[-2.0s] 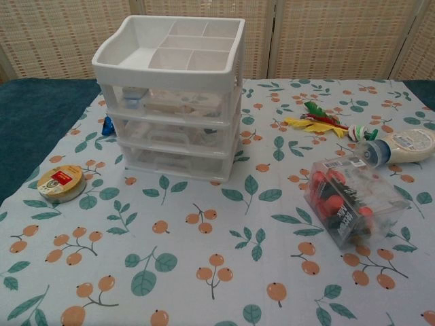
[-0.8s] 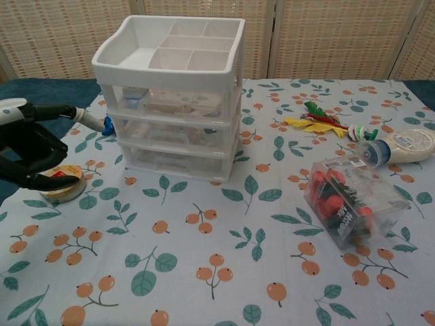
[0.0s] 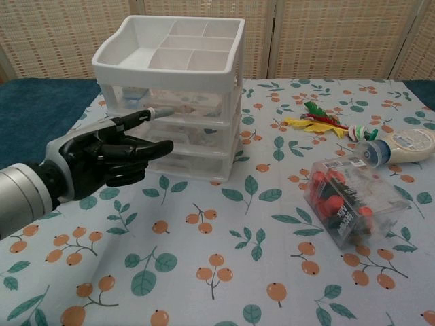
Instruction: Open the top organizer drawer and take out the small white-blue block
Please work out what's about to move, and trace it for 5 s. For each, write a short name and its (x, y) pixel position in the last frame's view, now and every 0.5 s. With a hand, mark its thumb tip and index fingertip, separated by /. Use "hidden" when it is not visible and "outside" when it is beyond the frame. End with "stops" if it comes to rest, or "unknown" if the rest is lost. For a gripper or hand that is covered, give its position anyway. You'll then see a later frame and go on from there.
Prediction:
small white-blue block: (135, 97) (135, 97) (138, 96) (137, 98) (134, 100) (133, 100) (133, 100) (133, 100) (133, 100) (132, 101) (127, 108)
clear plastic top drawer: (173, 94) (173, 94) (176, 93) (176, 96) (174, 101) (173, 102) (173, 102) (173, 102) (173, 102) (172, 104) (167, 111)
black and silver robot hand: (171, 145)/(173, 111) (181, 135)/(177, 109) (190, 125)/(188, 109) (189, 125)/(190, 112) (184, 134)/(188, 120) (172, 143)/(176, 120) (140, 142)/(149, 97) (137, 139)/(149, 90) (145, 140)/(157, 92) (151, 142)/(164, 105) (143, 145)/(156, 116)

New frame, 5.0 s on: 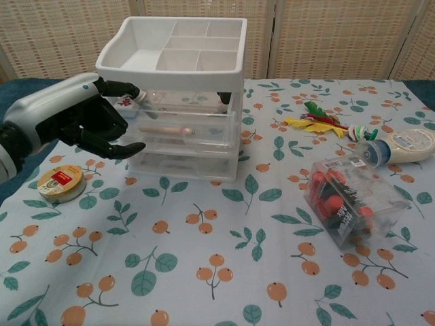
small white-blue block: (127, 108) (119, 117) (115, 122) (114, 122) (114, 122) (114, 122) (114, 122) (114, 122) (115, 122) (118, 120) (120, 117)
clear plastic top drawer: (167, 111) (159, 121) (155, 126) stops
black and silver robot hand: (143, 145)/(156, 116) (132, 156)/(144, 129) (119, 163)/(136, 129) (103, 161)/(130, 114) (77, 115)/(118, 91) (81, 88)/(127, 91) (79, 102)/(133, 107) (56, 118)/(113, 126) (54, 123)/(108, 132) (60, 121)/(112, 129) (69, 109)/(121, 114)

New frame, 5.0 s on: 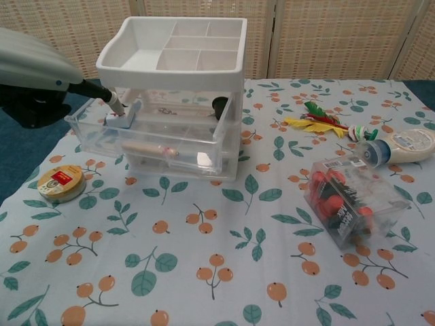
small white-blue block: (120, 117) (120, 117) (120, 121) (118, 127) (118, 127) (125, 127) (140, 126) stops
black and silver robot hand: (69, 108)/(122, 113) (71, 104)/(122, 108) (72, 108)/(121, 111) (73, 102)/(119, 111) (58, 101)/(102, 114) (70, 114)/(109, 131) (84, 106)/(122, 122) (83, 87)/(125, 83) (106, 83)/(152, 47) (119, 98)/(167, 66) (118, 111)/(166, 89)

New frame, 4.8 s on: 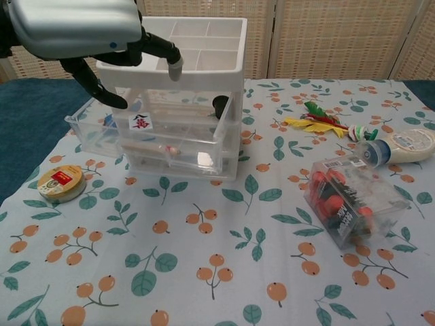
small white-blue block: (141, 126) (141, 126) (141, 126) (141, 126) (141, 126) (141, 126) (141, 128) (142, 127) (133, 111) (91, 84) (28, 92)
black and silver robot hand: (126, 105)/(175, 79) (108, 118)/(157, 100) (118, 127)/(171, 111) (118, 134)/(166, 120) (118, 134)/(160, 124) (123, 135)/(160, 128) (128, 137)/(157, 131) (131, 137)/(154, 128) (123, 122)/(143, 105) (85, 98)/(100, 73) (25, 107)/(34, 80)

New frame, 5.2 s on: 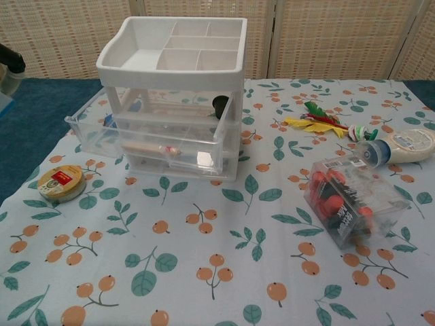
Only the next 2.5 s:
small white-blue block: (1, 105) (32, 192) (80, 217) (131, 213) stops
black and silver robot hand: (0, 121)/(5, 94) (25, 206)/(42, 179) (53, 227)/(76, 198) (31, 212)/(69, 170) outside outside

